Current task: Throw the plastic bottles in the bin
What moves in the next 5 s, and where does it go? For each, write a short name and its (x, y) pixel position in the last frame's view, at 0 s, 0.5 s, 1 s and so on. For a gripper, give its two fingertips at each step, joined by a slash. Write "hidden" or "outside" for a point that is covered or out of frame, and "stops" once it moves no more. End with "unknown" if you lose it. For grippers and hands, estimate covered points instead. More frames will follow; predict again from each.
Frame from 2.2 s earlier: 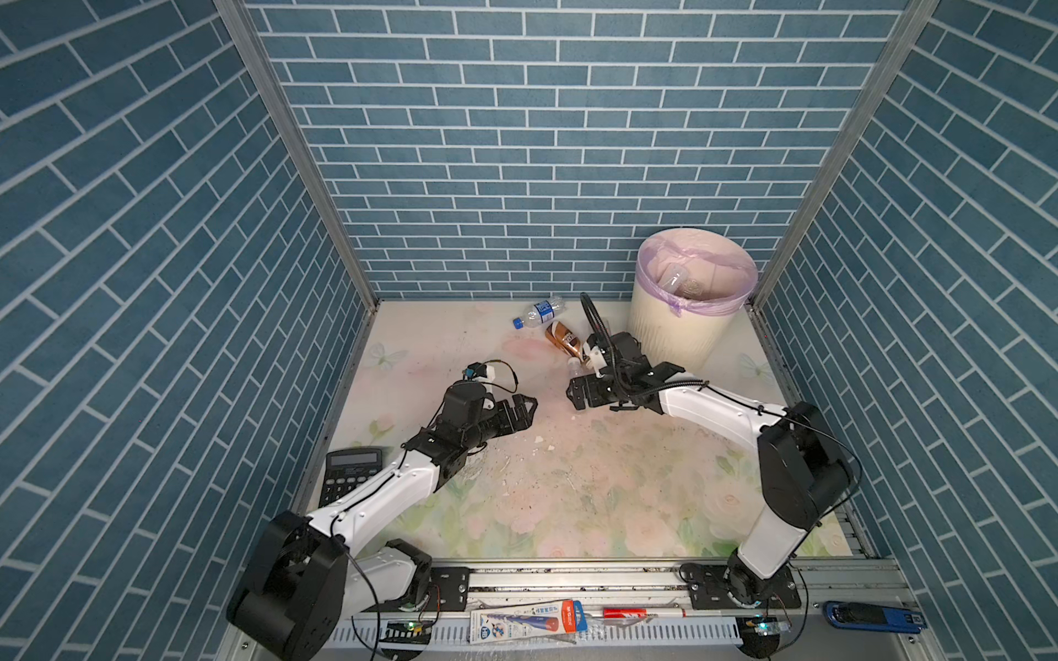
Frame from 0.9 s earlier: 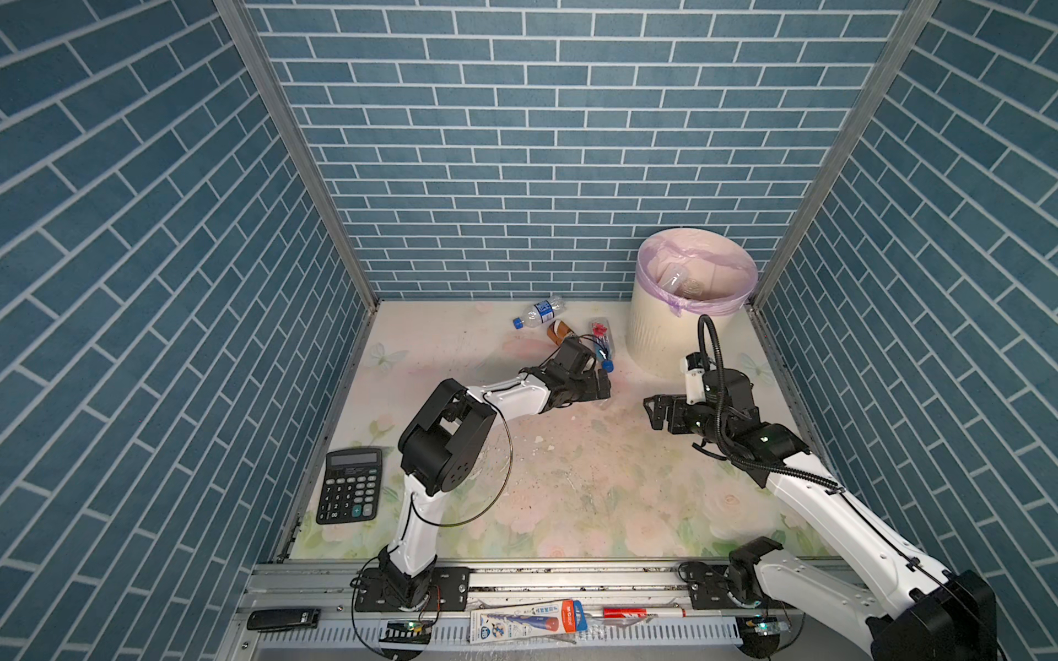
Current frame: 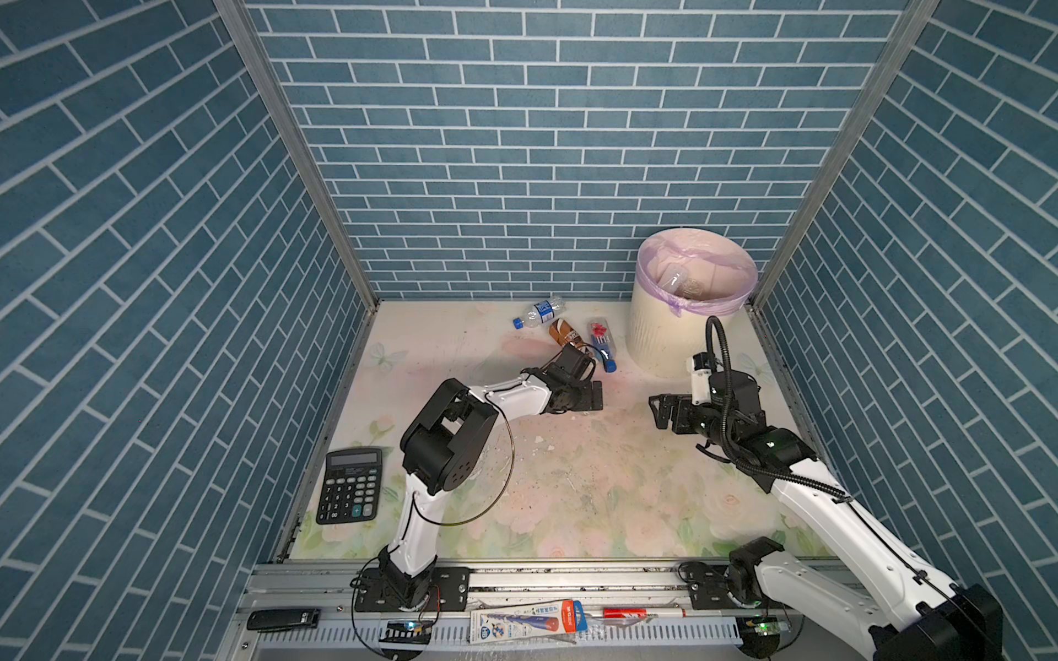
clear unlabeled plastic bottle: hidden hidden hidden hidden hidden (577, 393) (590, 375) (600, 378) (602, 378) stops
robot's left gripper: (567, 402)/(600, 400) (564, 405)/(596, 404) (569, 406)/(593, 404) (570, 409)/(590, 407) (568, 414)/(587, 412) (574, 411)/(591, 410) (582, 404)/(597, 405) stops
robot's right gripper: (651, 399)/(690, 400) (651, 404)/(690, 405) (649, 403)/(687, 404) (643, 406)/(681, 408) (636, 405)/(671, 409) (621, 400)/(653, 408) (602, 364)/(626, 377) (595, 348)/(612, 359) (600, 351)/(607, 356) stops

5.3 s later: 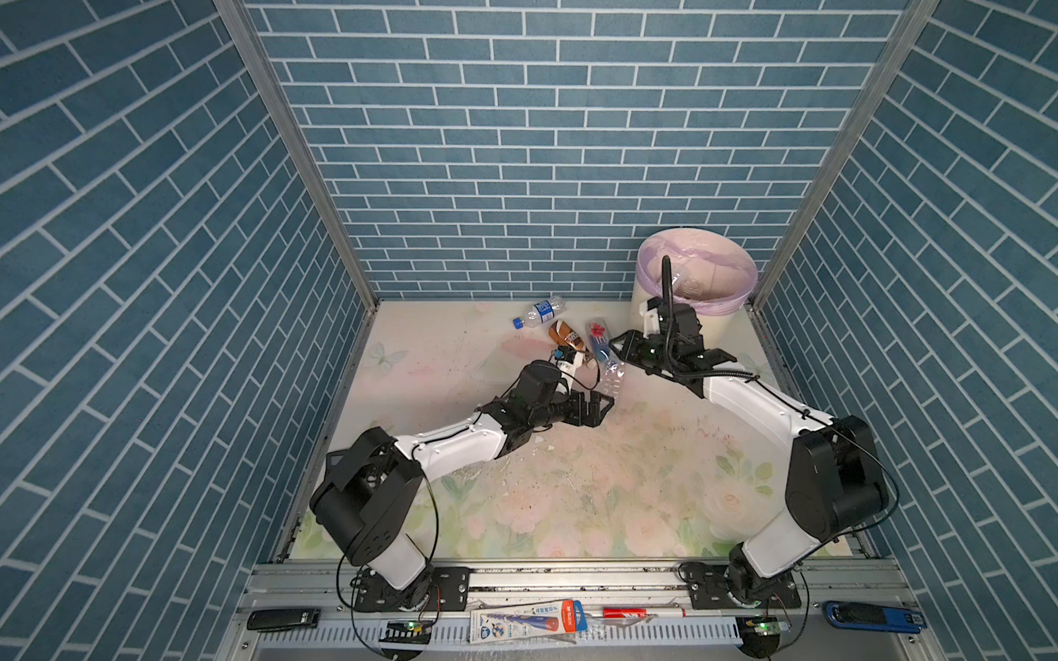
clear unlabeled plastic bottle: (612, 373) (681, 287) (732, 224) (683, 268) (676, 281) stops
robot's left gripper: (581, 394)/(614, 401) (583, 316)/(621, 328) (578, 302)/(616, 313) (571, 311)/(608, 318) (574, 319)/(609, 323) (542, 353)/(576, 343) (506, 403)/(532, 383) (491, 395)/(511, 370) (493, 385)/(512, 359) (497, 377)/(517, 353) (509, 377)/(531, 353)
robot's right gripper: (610, 342)/(619, 346) (663, 228)/(678, 229) (780, 148)/(801, 151) (678, 228)/(718, 233) (716, 189)/(767, 198) (642, 274)/(688, 271) (574, 340)/(611, 331) (548, 333)/(581, 325) (551, 341)/(583, 334) (553, 345)/(585, 338) (557, 347)/(587, 340)

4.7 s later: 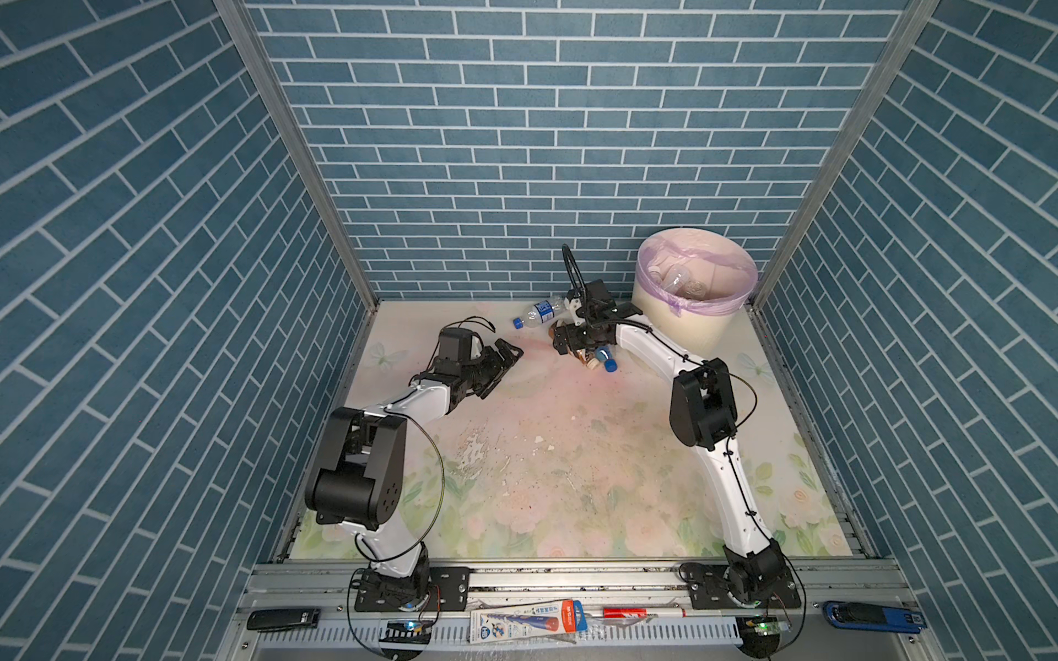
brown drink bottle: (570, 342) (570, 342) (569, 343) (566, 347) (566, 349) (561, 351) (552, 358) (554, 346) (633, 270) (739, 194) (710, 263)
robot's left gripper: (502, 377)/(523, 352) (510, 376)/(532, 352) (510, 375)/(532, 351) (501, 369)/(520, 344) (501, 371)/(519, 346) (501, 370)/(519, 345) (501, 371)/(519, 345) (501, 366)/(519, 341) (539, 296)/(562, 280) (601, 265)/(628, 263) (601, 272)/(629, 270)
robot's right gripper: (555, 345)/(586, 337) (556, 348)/(586, 341) (552, 352)/(581, 345) (548, 357)/(577, 350) (550, 346)/(579, 340) (549, 352)/(565, 350) (541, 373)/(557, 369) (544, 354)/(559, 349) (580, 283)/(597, 279) (726, 198)/(754, 196) (687, 237)/(725, 236)

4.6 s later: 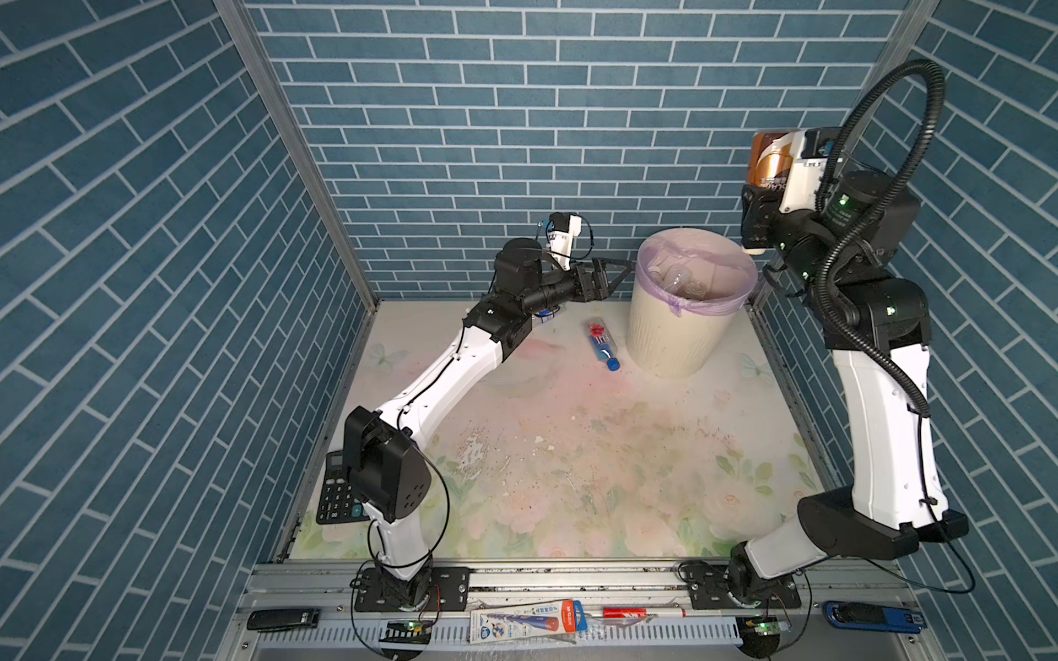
brown drink bottle: (765, 185) (696, 283) (691, 287) hidden (689, 289) stops
robot's left gripper: (602, 267)/(630, 265) (599, 276)/(628, 274) (600, 283)/(628, 280) (578, 293)/(606, 286) (505, 307)/(538, 297) (497, 336)/(530, 330) (497, 337)/(527, 330) (503, 329)/(529, 317) (517, 323)/(536, 307) (526, 329)/(544, 314) (533, 337)/(557, 327)
robot's right gripper: (744, 189)/(774, 188) (678, 255)/(719, 254) (706, 215)/(758, 217) (662, 252)/(709, 249) (586, 290)/(627, 278) (570, 316)/(606, 304) (569, 323)/(606, 311) (568, 325)/(604, 314) stops

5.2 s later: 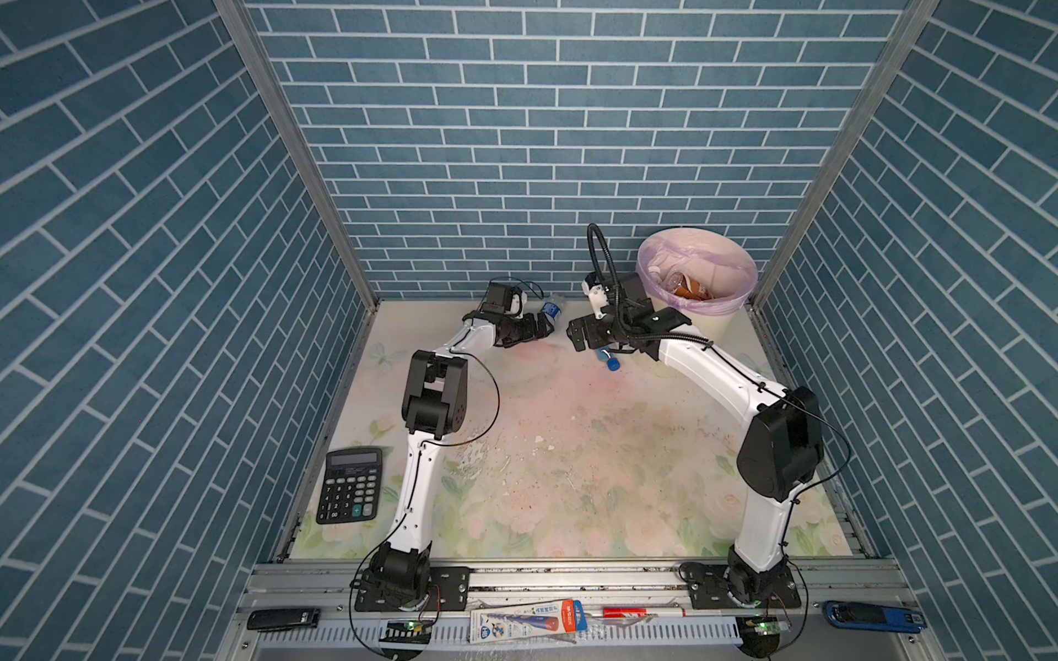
blue-label water bottle: (547, 314) (550, 314) (550, 314) (549, 315) (542, 335) (534, 373) (530, 390) (529, 393) (532, 386) (546, 359) (556, 338)
robot's left gripper: (526, 336)/(553, 329) (534, 336)/(559, 336) (536, 339)/(551, 340) (538, 341)/(547, 341) (532, 361)/(542, 361) (523, 412)/(534, 412) (505, 406)/(543, 406) (515, 390)/(546, 387) (523, 386)/(540, 384) (547, 348)/(562, 344) (561, 322)/(570, 311)
robot's right gripper: (568, 333)/(603, 321) (568, 331)/(604, 319) (568, 331)/(604, 319) (571, 332)/(607, 321) (574, 338)/(610, 327) (582, 345)/(618, 335) (593, 348)/(629, 339) (599, 351)/(636, 342) (601, 352)/(639, 343) (598, 357)/(636, 351) (589, 347)/(623, 347)

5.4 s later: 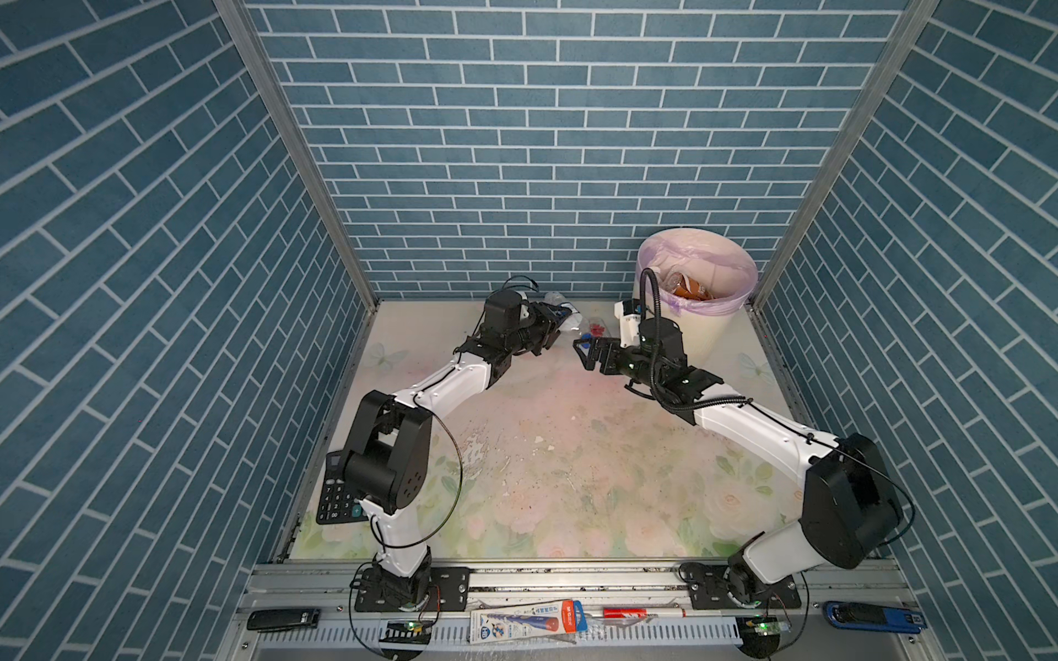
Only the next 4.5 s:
blue-label water bottle: (564, 321) (570, 321) (573, 321) (575, 322) (577, 322) (577, 322) (580, 324) (584, 325) (602, 299) (636, 255)
robot's left gripper: (565, 324)/(570, 311) (571, 323)/(575, 309) (573, 325)/(577, 311) (573, 327)/(577, 313) (574, 329)/(578, 315) (573, 331)/(578, 313) (566, 329)/(574, 303) (542, 325)/(557, 295) (546, 328)/(577, 322) (572, 319)/(606, 337)
robot's right gripper: (575, 343)/(605, 345) (569, 335)/(598, 337) (566, 333)/(591, 334) (567, 333)/(591, 333) (569, 331)/(590, 330) (570, 330)/(588, 330) (574, 331)/(592, 331) (580, 333)/(598, 333) (594, 314)/(612, 315) (629, 268)/(649, 267)

